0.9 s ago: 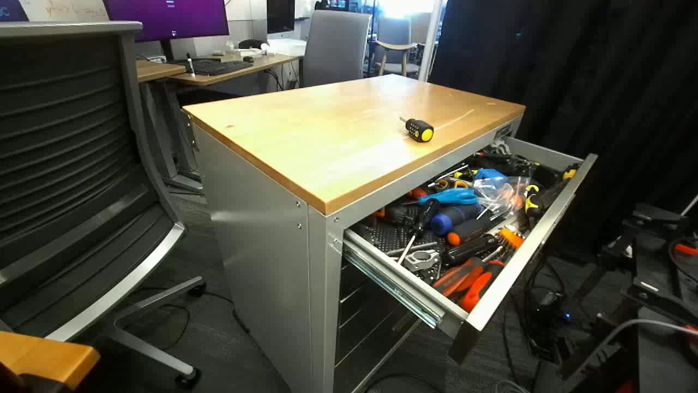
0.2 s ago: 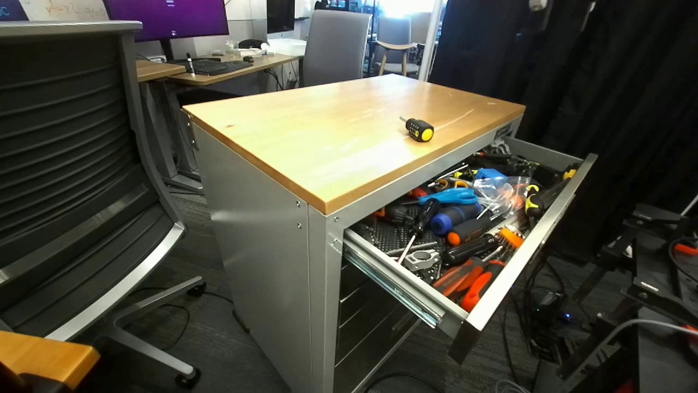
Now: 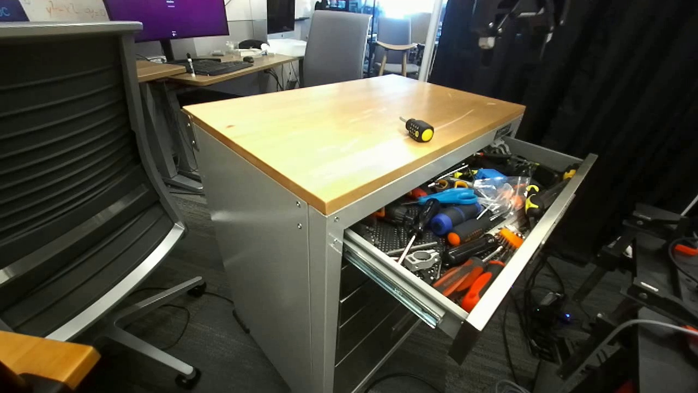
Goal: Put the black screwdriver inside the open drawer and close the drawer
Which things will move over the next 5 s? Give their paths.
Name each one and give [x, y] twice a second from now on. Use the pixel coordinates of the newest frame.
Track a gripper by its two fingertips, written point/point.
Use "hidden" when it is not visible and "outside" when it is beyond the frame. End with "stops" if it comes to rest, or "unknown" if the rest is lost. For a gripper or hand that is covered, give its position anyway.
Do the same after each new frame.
black and yellow stubby screwdriver: [418, 129] [418, 129] [419, 129] [419, 129] [415, 129] [438, 130] [487, 154] [493, 198] [493, 221] [493, 221] [474, 211]
metal tool drawer: [476, 227] [476, 227] [476, 227] [476, 227] [476, 227] [476, 227] [476, 227] [476, 227] [476, 227] [476, 227] [460, 222]
gripper: [529, 64]/[488, 69] [435, 113]/[392, 123] [421, 119]/[381, 130] [433, 132]/[392, 143] [427, 139]/[407, 144] [451, 138]/[433, 144] [503, 161]/[484, 168] [530, 169]/[491, 181] [586, 175]/[543, 188] [586, 213]/[571, 219] [552, 214]/[552, 214]

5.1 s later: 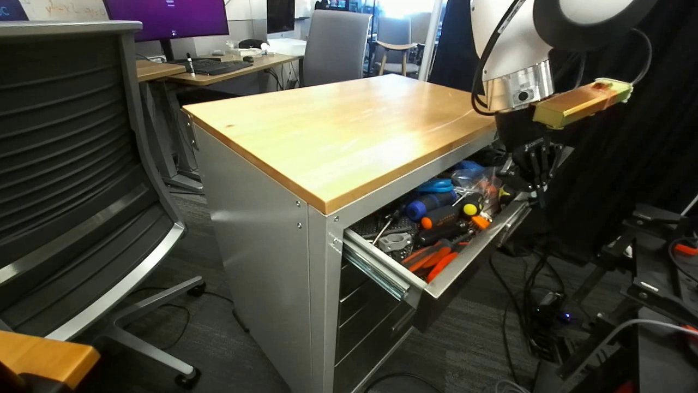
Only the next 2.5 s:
black and yellow stubby screwdriver: [466, 207] [426, 189] hidden hidden hidden hidden
metal tool drawer: [454, 221] [431, 210] [425, 206] [420, 202] stops
gripper: [538, 208]/[538, 209] [485, 196]/[485, 196] [457, 195]/[457, 195] [444, 193]/[443, 193] [464, 169]/[455, 176] [538, 84]/[520, 97]

